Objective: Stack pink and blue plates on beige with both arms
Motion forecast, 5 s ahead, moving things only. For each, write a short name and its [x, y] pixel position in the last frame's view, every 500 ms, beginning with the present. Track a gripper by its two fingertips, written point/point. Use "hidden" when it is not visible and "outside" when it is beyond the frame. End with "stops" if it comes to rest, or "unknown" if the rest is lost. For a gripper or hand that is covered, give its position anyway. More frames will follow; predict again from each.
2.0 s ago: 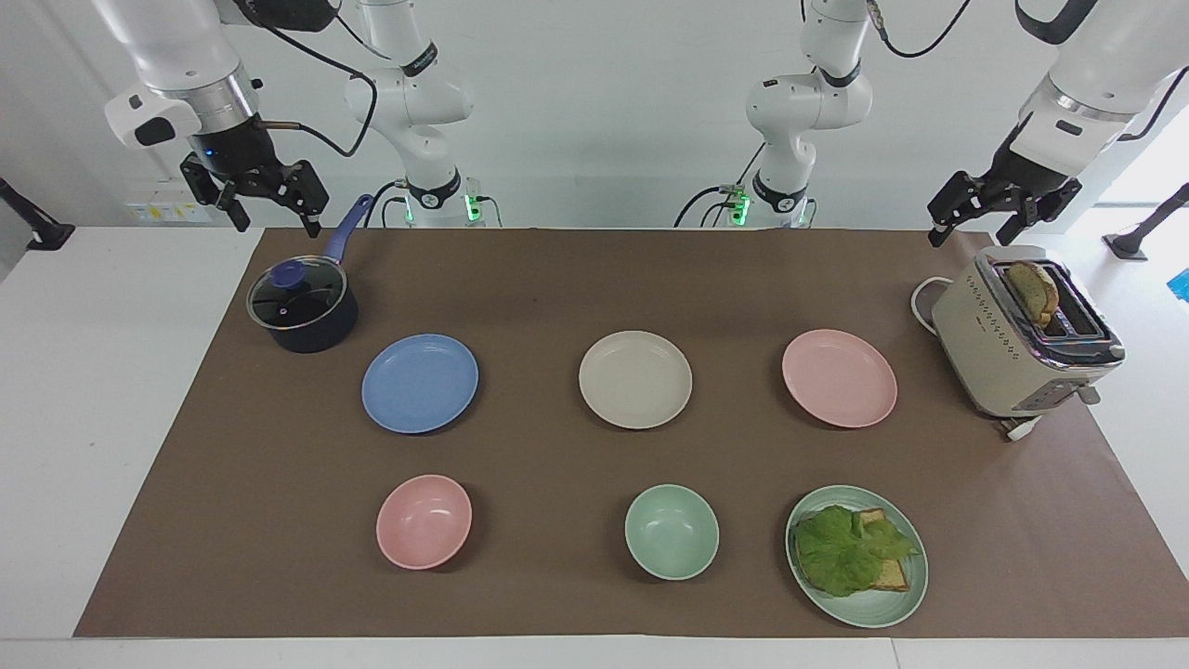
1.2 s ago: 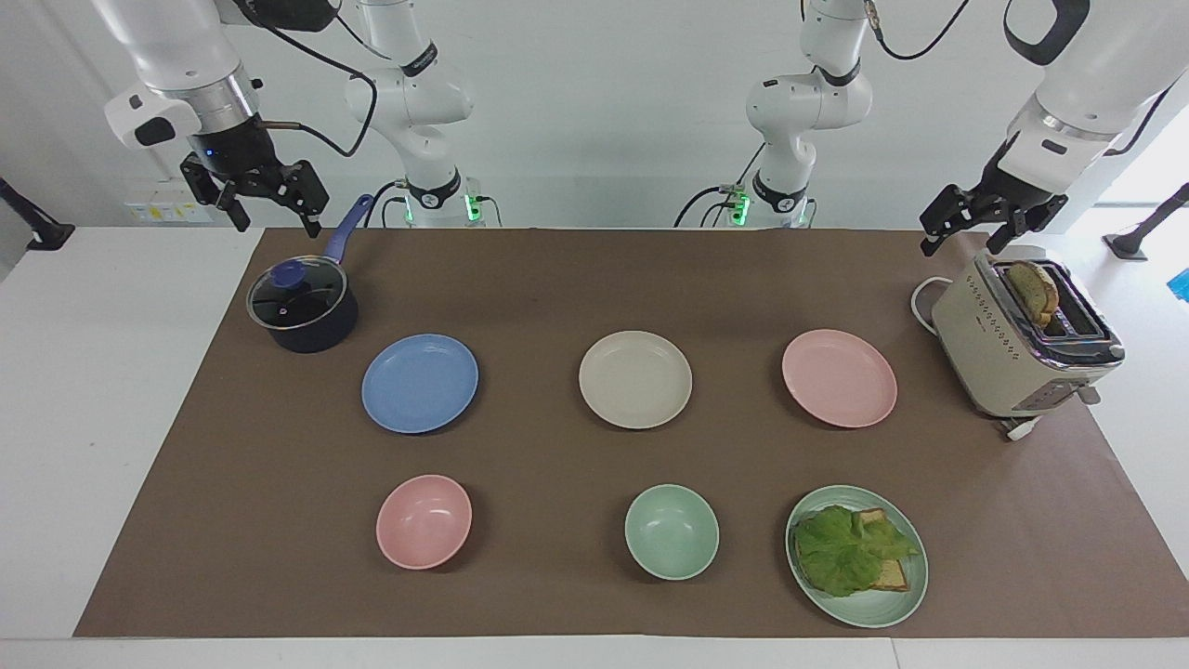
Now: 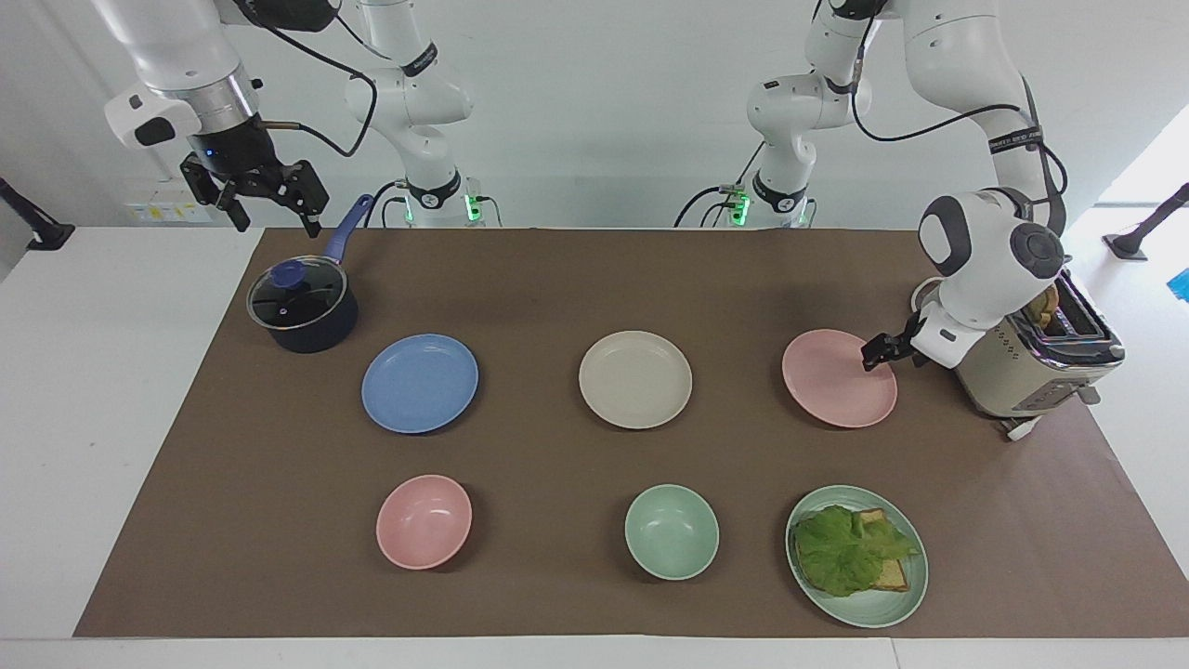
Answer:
pink plate: [840, 377] [840, 377] [836, 377] [832, 361] [767, 348] [697, 353] [646, 351] [643, 362] [639, 368] stops
robot's left gripper: [869, 367]/[915, 362] [862, 370]/[904, 366] [879, 371]/[883, 370] [885, 348]/[888, 348] [827, 339]/[829, 339] [754, 343]/[756, 343] [698, 343]/[701, 343] [696, 355]/[699, 355] [688, 355]/[700, 355] [681, 356]/[726, 354] [787, 365]/[835, 363]
robot's right gripper: [246, 226]/[313, 232] [246, 226]/[313, 232] [247, 226]/[313, 232] [247, 226]/[313, 231] [247, 226]/[313, 231] [244, 224]/[310, 231] [244, 224]/[310, 231] [245, 226]/[310, 232] [250, 233]/[314, 240] [255, 247]/[319, 253] [290, 323]/[349, 325]

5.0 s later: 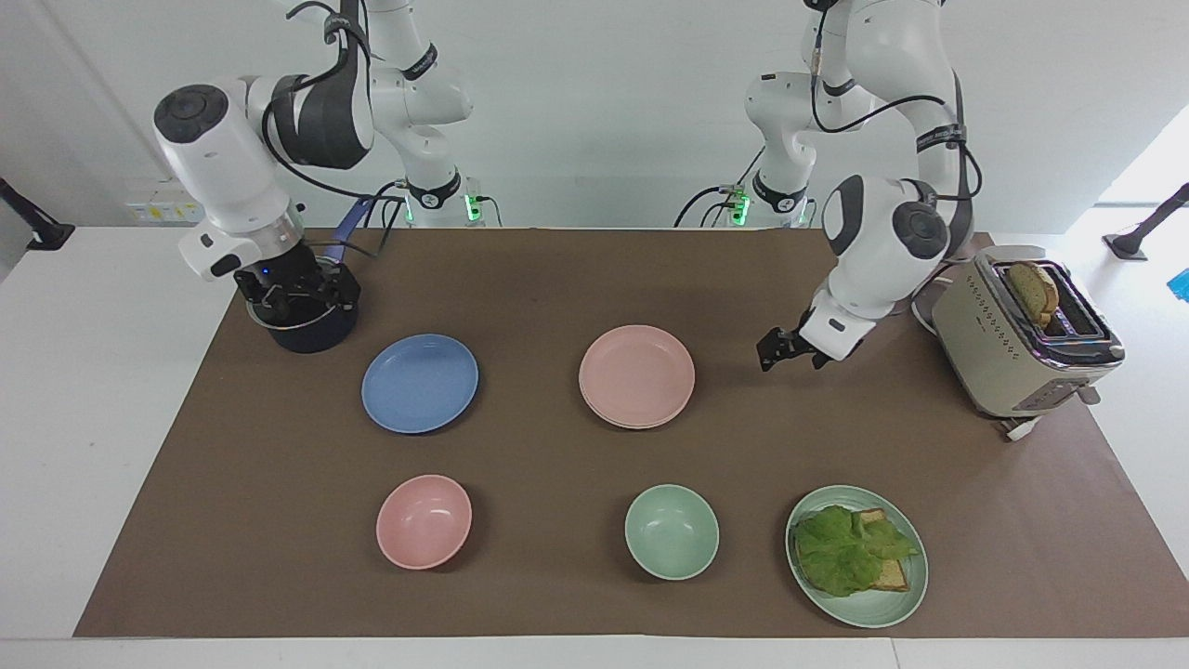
blue plate: [420, 383] [420, 383] [420, 383] [418, 382] [440, 359] [518, 353] [625, 363] [632, 369] stops
robot's left gripper: [776, 366]/[824, 364] [872, 333]/[926, 334] [899, 302]/[960, 301] [912, 287]/[973, 284] stops
robot's right gripper: [287, 315]/[346, 317] [321, 372]/[374, 372] [340, 388]/[381, 385] [361, 386]/[365, 386] [372, 360]/[375, 359] [483, 347]/[486, 347] [570, 361]/[572, 361] [579, 369]/[582, 368] [573, 374]/[586, 373] [493, 383]/[544, 382] [370, 337]/[429, 346]

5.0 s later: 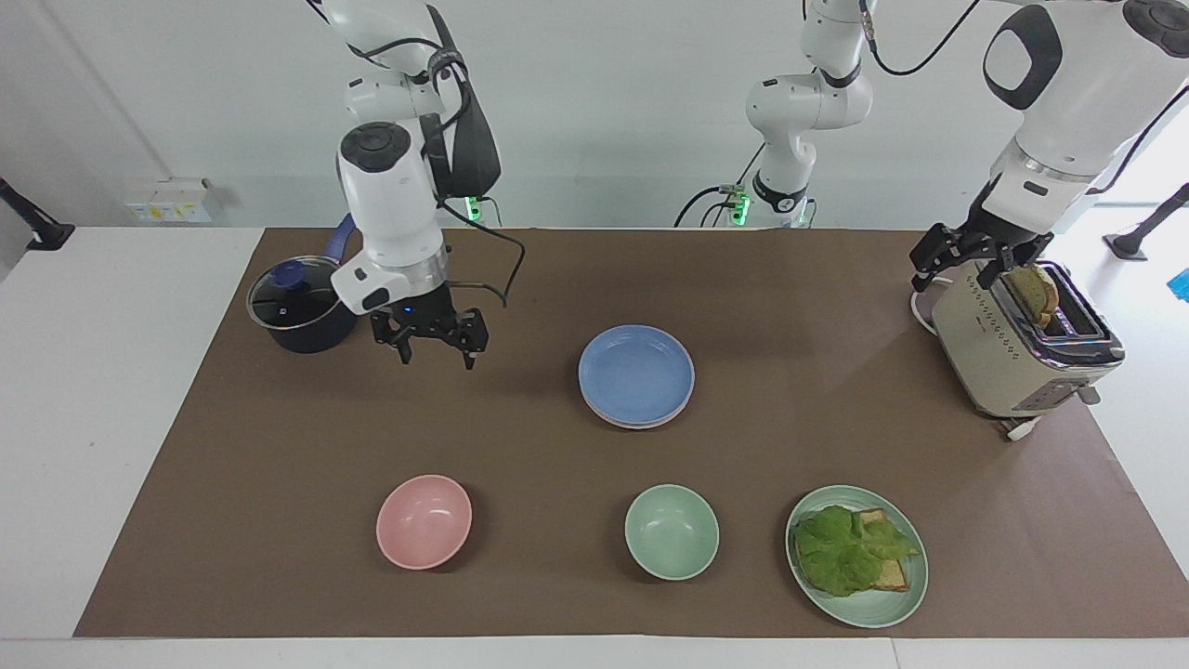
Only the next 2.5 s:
robot's right gripper: [364, 334]/[424, 343] [278, 261]/[342, 268] [254, 242]/[318, 251] [254, 219]/[320, 225] stops

